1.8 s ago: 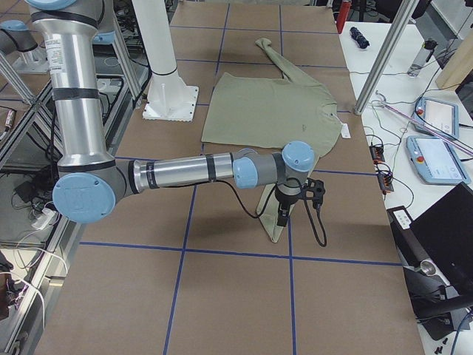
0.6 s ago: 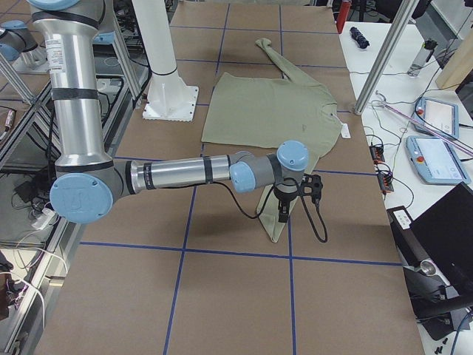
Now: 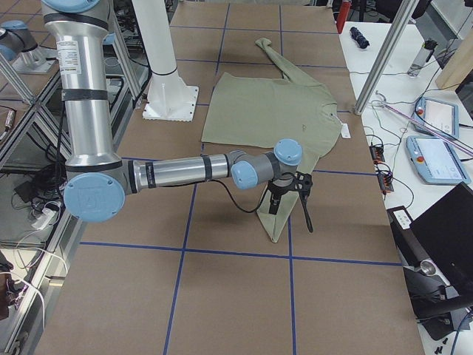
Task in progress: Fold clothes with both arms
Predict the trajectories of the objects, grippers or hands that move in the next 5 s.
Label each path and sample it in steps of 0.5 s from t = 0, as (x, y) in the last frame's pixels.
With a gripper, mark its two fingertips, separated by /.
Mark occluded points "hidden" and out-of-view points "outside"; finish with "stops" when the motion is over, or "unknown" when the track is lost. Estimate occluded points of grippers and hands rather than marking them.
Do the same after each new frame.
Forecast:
robot's right gripper: (276, 192)/(273, 212) (272, 198)/(265, 214) (272, 205)/(266, 218) (273, 207)/(267, 220) (272, 210)/(267, 221) (272, 213)/(268, 221) (273, 210)/(273, 211) (285, 165)/(284, 165) (297, 101)/(297, 101) (300, 66)/(300, 66) (296, 60)/(293, 66)

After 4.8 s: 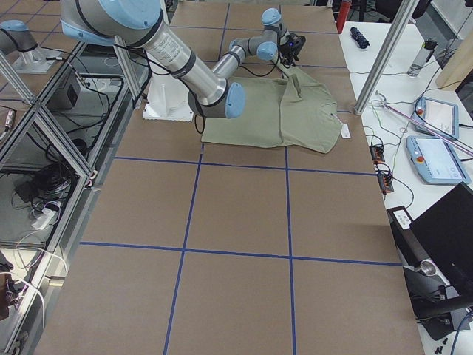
robot's left gripper: outside outside outside/(269, 4) (270, 5)/(268, 10) (269, 21)/(267, 26) (265, 34)/(264, 37) (264, 39)/(263, 41) (264, 41)/(264, 41) (274, 39)/(274, 39) (291, 66)/(291, 66) (305, 97)/(305, 97)
robot's right gripper: (296, 64)/(296, 65) (296, 55)/(288, 68) (301, 71)/(293, 86) (309, 99)/(301, 115) (308, 125)/(301, 143) (304, 141)/(298, 160) (303, 145)/(297, 163) (303, 145)/(297, 164) (306, 144)/(300, 163) (313, 149)/(308, 169) (316, 154)/(312, 175)

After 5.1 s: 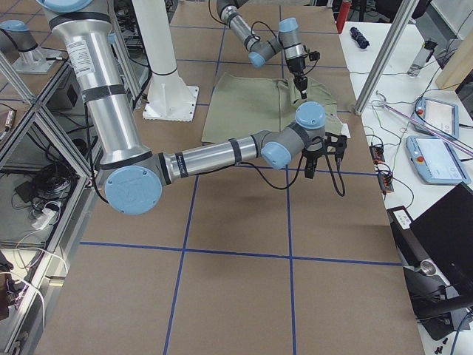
robot's left gripper: (305, 102)/(305, 102) (304, 114)/(306, 115) (302, 111)/(308, 111) (301, 105)/(306, 105) (301, 93)/(306, 93) (294, 77)/(298, 76) (292, 62)/(295, 61) (288, 56)/(291, 55) stops
robot's right gripper: (316, 155)/(311, 176) (316, 156)/(312, 177) (327, 144)/(325, 167) (335, 126)/(334, 151) (316, 118)/(315, 143) (268, 124)/(268, 147) (242, 129)/(241, 149) (224, 125)/(218, 141) (215, 126)/(206, 139) (214, 132)/(205, 142) (211, 138)/(208, 141)

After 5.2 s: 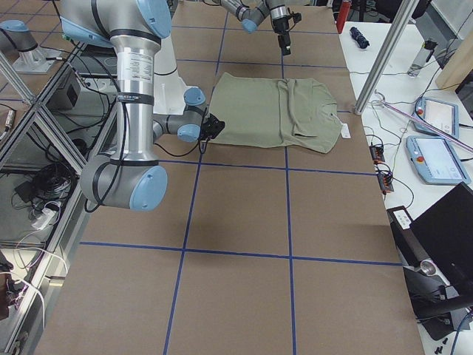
robot's left gripper: (286, 57)/(289, 56) (286, 57)/(289, 56) (285, 57)/(289, 56) (284, 56)/(288, 55) (263, 62)/(267, 63) (231, 73)/(235, 77) (223, 70)/(227, 75) (223, 71)/(226, 76) (223, 75)/(226, 80) (224, 77)/(225, 78) (217, 70)/(217, 70)

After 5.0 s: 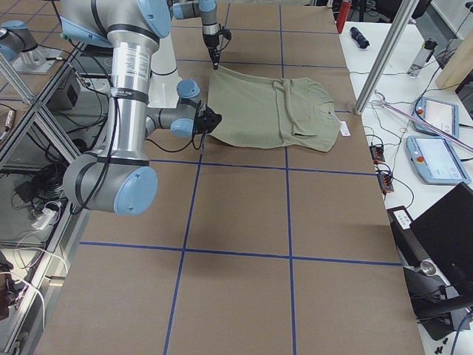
olive green long-sleeve shirt: (270, 111) (277, 111) (284, 112) (291, 112) stops
robot's left gripper: (218, 71)/(218, 71) (213, 60)/(213, 61) (248, 60)/(248, 60) (283, 60)/(283, 60) (298, 65)/(298, 65) (303, 67)/(303, 67) (304, 61)/(308, 64) stops
robot's right gripper: (209, 132)/(209, 133) (204, 122)/(204, 122) (237, 123)/(237, 124) (285, 126)/(285, 126) (311, 131)/(311, 131) (318, 133)/(317, 135) (310, 124)/(304, 133) (283, 130)/(275, 139) (273, 135)/(265, 144) (268, 140)/(261, 148) (264, 142)/(264, 143)

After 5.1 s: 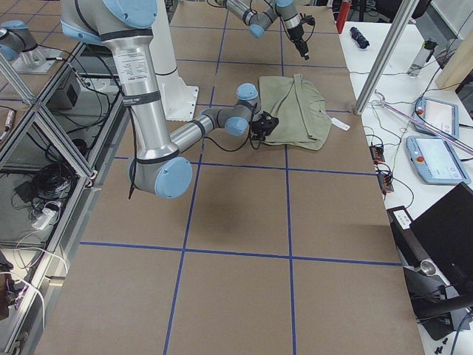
olive green long-sleeve shirt: (294, 113) (274, 118) (253, 123) (237, 126) (237, 126) (237, 126) (239, 125) (250, 119) (260, 113) (269, 110) (276, 109)
robot's left gripper: (304, 57)/(307, 60) (301, 56)/(304, 59) (281, 56)/(285, 57) (262, 68)/(267, 69) (249, 80)/(253, 83) (247, 85)/(251, 88) (248, 87)/(251, 89) (254, 86)/(254, 86) (282, 76)/(282, 76) (313, 80)/(313, 80) (323, 84)/(323, 84)
robot's right gripper: (264, 141)/(264, 141) (240, 132)/(240, 133) (196, 123)/(196, 123) (177, 117)/(174, 120) (203, 108)/(189, 119) (218, 114)/(204, 126) (222, 116)/(207, 128) (222, 115)/(208, 127) (227, 112)/(213, 124) (232, 111)/(218, 123) (242, 110)/(228, 122)

